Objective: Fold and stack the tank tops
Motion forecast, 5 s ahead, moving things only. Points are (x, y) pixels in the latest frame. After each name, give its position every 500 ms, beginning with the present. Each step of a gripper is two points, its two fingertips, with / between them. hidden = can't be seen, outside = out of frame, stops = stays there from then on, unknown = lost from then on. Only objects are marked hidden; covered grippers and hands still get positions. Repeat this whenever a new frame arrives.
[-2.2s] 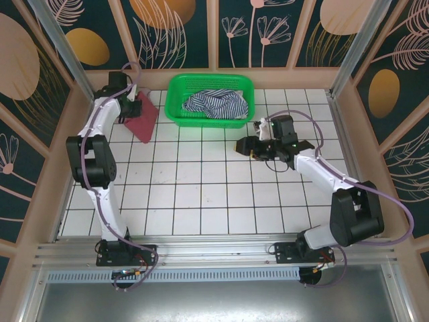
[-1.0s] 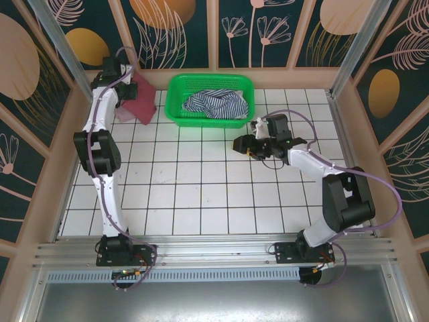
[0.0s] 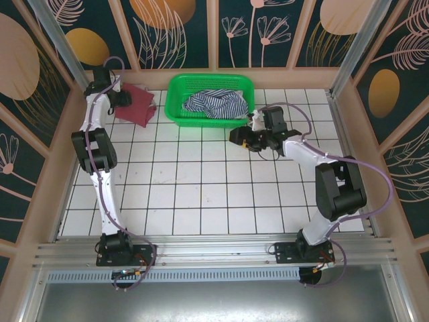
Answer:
folded red tank top: (135, 105) (137, 106) (139, 107) (140, 107) (141, 107) (143, 108) stops
robot's left gripper: (119, 102)/(127, 101) (124, 103)/(132, 102) (122, 105)/(132, 104) (121, 84)/(135, 83) (140, 104)/(152, 103) (147, 107)/(157, 107) (151, 108)/(153, 109) (153, 105)/(158, 106) (149, 102)/(160, 103) (141, 90)/(153, 89) (190, 90)/(202, 88)
robot's right gripper: (228, 139)/(237, 143) (229, 139)/(239, 143) (231, 139)/(240, 143) (237, 130)/(247, 134) (244, 129)/(254, 133) (245, 130)/(255, 134) (245, 131)/(254, 136) (245, 132)/(254, 137) (246, 131)/(256, 136) (249, 124)/(258, 129) (257, 109)/(271, 116)

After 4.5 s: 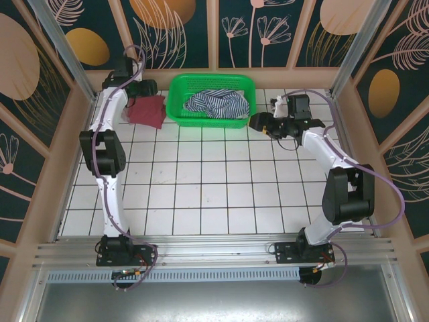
navy and white striped tank top: (218, 104) (218, 104) (219, 104) (211, 97) (201, 103) (212, 171) (214, 184) (214, 183) (213, 181) (214, 179) (213, 177)
robot's left gripper: (141, 90)/(153, 89) (191, 91)/(203, 89) (202, 104)/(212, 98) (212, 93)/(212, 93) (219, 69)/(219, 69) (205, 149)/(208, 147) (178, 163)/(191, 158) (191, 209)/(203, 205) (196, 205)/(199, 204) (204, 197)/(212, 194) (206, 191)/(207, 191)
robot's right gripper: (249, 124)/(258, 128) (257, 109)/(271, 116) (266, 106)/(280, 114) (265, 108)/(278, 116) (263, 106)/(275, 114) (256, 143)/(269, 147) (240, 196)/(255, 201) (240, 214)/(254, 217) (249, 214)/(252, 215) (242, 196)/(242, 196) (245, 185)/(245, 185)

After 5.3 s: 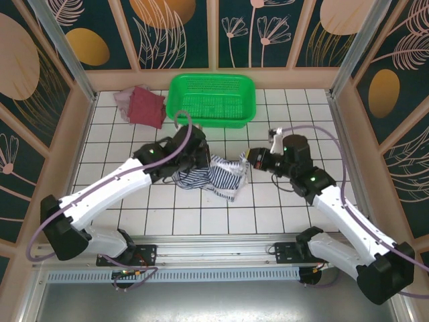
navy and white striped tank top: (212, 176) (213, 145) (219, 147) (221, 165) (219, 168) (219, 169) (218, 170) (210, 174) (205, 179) stops
robot's left gripper: (207, 156)/(207, 156) (179, 110)/(180, 110) (189, 102)/(190, 102) (204, 145)/(204, 145) (203, 131)/(208, 131) (191, 149)/(203, 150) (192, 175)/(202, 176) (183, 193)/(192, 193) (180, 195)/(191, 194) (200, 194)/(211, 194) (209, 195)/(218, 195)
robot's right gripper: (246, 154)/(247, 154) (263, 96)/(263, 96) (273, 83)/(273, 83) (249, 132)/(250, 132) (255, 110)/(257, 110) (247, 143)/(257, 144) (213, 186)/(223, 183) (220, 187)/(229, 185) (237, 175)/(246, 175) (233, 204)/(244, 205) (231, 213)/(241, 214)

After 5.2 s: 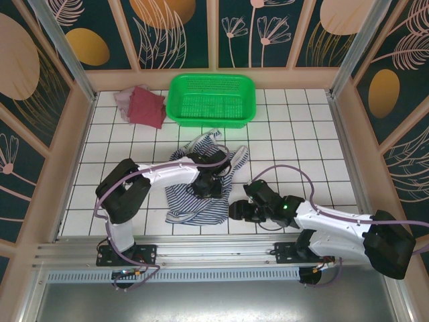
navy and white striped tank top: (204, 180) (204, 180) (204, 180) (204, 179) (200, 179) (200, 179) (200, 173) (202, 157) (185, 107) (157, 105) (164, 123)
robot's left gripper: (208, 197)/(217, 197) (206, 197)/(211, 198) (203, 188)/(203, 188) (164, 185)/(165, 185) (147, 190)/(148, 190) (143, 192)/(144, 192) (142, 192)/(143, 192) (141, 144)/(142, 144) (92, 77)/(92, 77) (41, 70)/(42, 70) (31, 57)/(31, 57)
robot's right gripper: (230, 213)/(241, 214) (230, 213)/(241, 214) (228, 214)/(238, 215) (217, 218)/(227, 217) (221, 221)/(232, 219) (220, 221)/(228, 219) (223, 215)/(223, 215) (244, 155)/(244, 155) (257, 56)/(257, 56) (218, 32)/(219, 32) (196, 30)/(197, 30)

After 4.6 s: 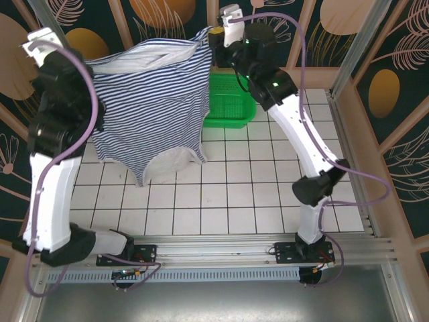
navy and white striped tank top: (151, 107) (167, 127) (183, 147) (197, 163) (208, 174) (216, 175) (225, 176) (227, 177) (225, 178) (220, 179) (210, 179)
robot's left gripper: (42, 63)/(43, 62) (25, 58)/(25, 57) (108, 147)/(108, 147) (147, 180)/(147, 180) (186, 194)/(186, 195) (246, 220)/(246, 220) (275, 226)/(278, 228) (264, 205)/(274, 212) (179, 179)/(190, 181) (162, 179)/(173, 179) (149, 189)/(160, 187)
robot's right gripper: (211, 32)/(211, 32) (197, 29)/(197, 29) (244, 116)/(244, 116) (257, 160)/(257, 160) (273, 162)/(273, 162) (285, 149)/(285, 149) (286, 137)/(286, 137) (290, 129)/(297, 131) (254, 187)/(261, 190) (264, 196)/(272, 201) (272, 182)/(280, 186)

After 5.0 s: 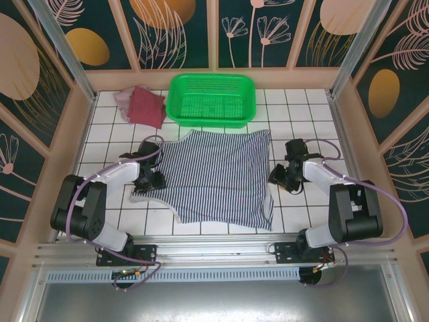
navy and white striped tank top: (210, 179) (209, 179) (209, 179) (209, 179) (208, 178) (208, 174) (207, 171) (208, 168) stops
robot's left gripper: (149, 189)/(160, 187) (131, 190)/(146, 184) (129, 199)/(142, 191) (133, 196)/(140, 192) (134, 196)/(136, 195) (135, 196)/(135, 196) (140, 181)/(140, 181) (141, 180)/(141, 180) (138, 182)/(139, 182) (136, 182)/(140, 180) (136, 174)/(145, 169)
robot's right gripper: (272, 182)/(280, 186) (263, 202)/(273, 207) (261, 221)/(273, 227) (257, 224)/(267, 229) (264, 224)/(264, 224) (268, 206)/(268, 206) (267, 191)/(267, 191) (266, 185)/(266, 185) (268, 186)/(269, 186) (267, 181)/(271, 183) (270, 166)/(275, 170)

